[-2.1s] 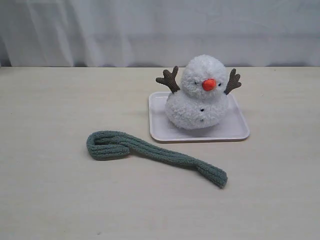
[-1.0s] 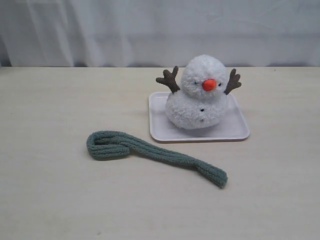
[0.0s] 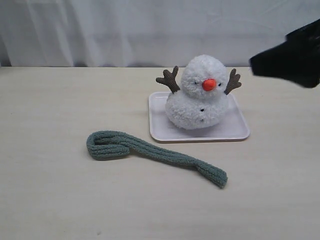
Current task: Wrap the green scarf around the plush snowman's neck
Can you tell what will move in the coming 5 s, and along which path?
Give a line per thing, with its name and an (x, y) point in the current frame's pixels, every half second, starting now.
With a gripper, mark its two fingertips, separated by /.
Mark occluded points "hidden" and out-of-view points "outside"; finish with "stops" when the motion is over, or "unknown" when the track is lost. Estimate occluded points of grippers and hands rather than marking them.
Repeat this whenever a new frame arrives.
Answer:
green scarf: (149, 152) (149, 152) (149, 152) (149, 152) (149, 152) (149, 152) (150, 152) (154, 145) (174, 120) (198, 91) (215, 69)
robot's right gripper: (249, 69)/(280, 47) (162, 141)/(182, 113) (136, 153)/(154, 127) (133, 159)/(149, 133) (143, 160)/(152, 137) (145, 160)/(153, 139) (142, 157)/(149, 139) (152, 143)/(152, 141) (148, 61)/(149, 59) (197, 16)/(199, 14) (225, 35)/(227, 33)

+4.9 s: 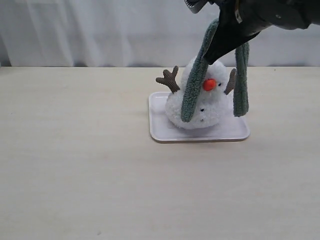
green scarf: (217, 68) (205, 71) (202, 76) (204, 83) (203, 86) (201, 89) stops
robot's right gripper: (226, 31)/(228, 29) (201, 25)/(203, 23) (205, 49)/(206, 47) (220, 52)/(221, 51) (203, 63)/(219, 52) (221, 62)/(241, 55) (219, 47)/(237, 42) (223, 58)/(238, 54) (217, 69)/(230, 59) (217, 50)/(219, 49) (212, 46)/(221, 40)

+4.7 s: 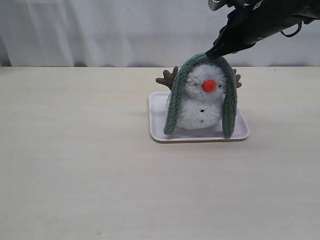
robot's right gripper: (216, 46)/(217, 45) (210, 55)/(225, 43) (212, 62)/(221, 55) (212, 52)/(213, 51) (212, 51)/(213, 50) (208, 58)/(219, 50) (236, 40)/(251, 37) (234, 70)/(245, 68) (228, 95)/(237, 91) (227, 93)/(240, 88) (226, 91)/(228, 91)

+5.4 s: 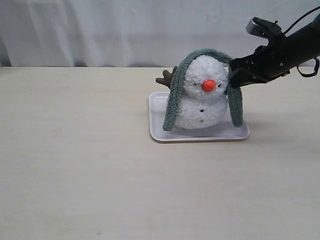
green scarf: (202, 86) (199, 86) (194, 89) (193, 89) (193, 89) (194, 92) (194, 95) stops
plush snowman: (198, 94) (195, 94) (191, 94) stops
white rectangular tray: (198, 117) (197, 117) (192, 116) stops
robot's right gripper: (232, 84)/(233, 84) (217, 79)/(218, 79) (218, 89)/(222, 89) (213, 82)/(233, 79) (188, 33)/(190, 32) (180, 59)/(182, 58) (173, 77)/(174, 77) (163, 64)/(178, 57) (152, 61)/(171, 55) (156, 115)/(177, 106) (154, 110)/(175, 102)

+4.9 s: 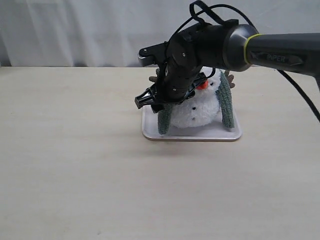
green scarf: (195, 97) (194, 94) (193, 90) (193, 89) (194, 89) (194, 89) (194, 90) (195, 90) (200, 91) (203, 94) (204, 97)
plush snowman: (192, 93) (191, 90) (191, 87) stops
white rectangular tray: (190, 116) (190, 114) (190, 109) stops
robot's right gripper: (154, 110)/(174, 102) (152, 111)/(170, 104) (163, 111)/(165, 110) (135, 129)/(158, 121) (141, 120)/(164, 118) (142, 113)/(162, 114) (147, 118)/(159, 119) (157, 117)/(159, 116) (185, 111)/(187, 111) (203, 118)/(205, 117) (211, 126)/(213, 124)

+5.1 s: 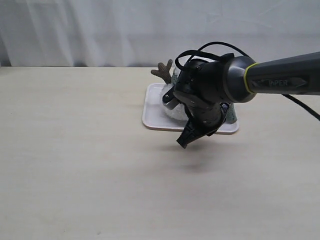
green scarf: (205, 98) (205, 98) (204, 99) (203, 99) (203, 100) (203, 100) (203, 100) (203, 100) (202, 100) (198, 100) (194, 101)
robot's right gripper: (211, 129)/(213, 128) (209, 131)/(214, 126) (204, 141)/(221, 122) (220, 100)/(248, 85) (232, 110)/(255, 102) (216, 109)/(237, 98) (214, 113)/(232, 101) (222, 110)/(223, 109) (226, 117)/(228, 116) (208, 111)/(209, 111) (193, 119)/(195, 119)

